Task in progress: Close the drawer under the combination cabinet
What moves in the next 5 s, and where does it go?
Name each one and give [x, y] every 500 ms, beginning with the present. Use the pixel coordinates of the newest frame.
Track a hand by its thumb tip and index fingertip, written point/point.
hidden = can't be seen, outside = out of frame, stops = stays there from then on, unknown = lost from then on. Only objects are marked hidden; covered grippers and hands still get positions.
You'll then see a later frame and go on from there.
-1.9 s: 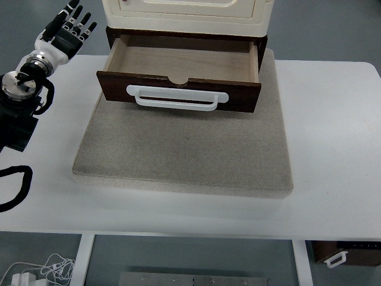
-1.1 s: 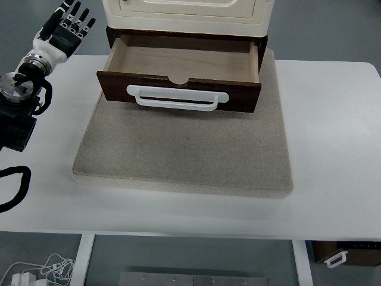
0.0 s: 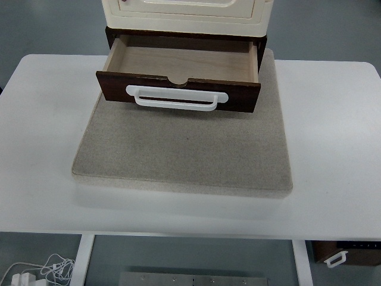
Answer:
dark wooden drawer with white handle: [180, 72] [180, 72] [180, 72] [180, 72] [180, 72] [180, 72] [180, 72] [180, 72] [181, 70] [182, 65] [183, 61]
black and white robot hand: outside outside outside [212, 52]/[245, 0] [207, 115]/[254, 63] [180, 176]/[234, 136] [165, 177]/[210, 145] [165, 169]/[205, 140] [161, 160]/[198, 132] [160, 147]/[193, 119] [164, 138]/[193, 111]

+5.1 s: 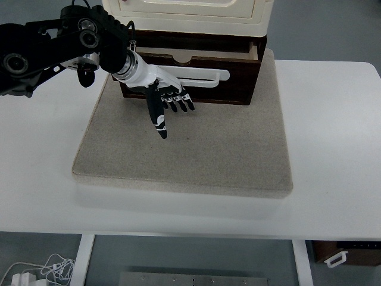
dark wooden drawer with white handle: [183, 61] [185, 57] [185, 55] [185, 54] stops
black and white robot hand: [164, 137]/[193, 110] [167, 125]/[192, 96] [173, 117]/[196, 88] [171, 113]/[192, 84] [170, 106]/[190, 76] [210, 75]/[237, 38] outside outside outside outside outside

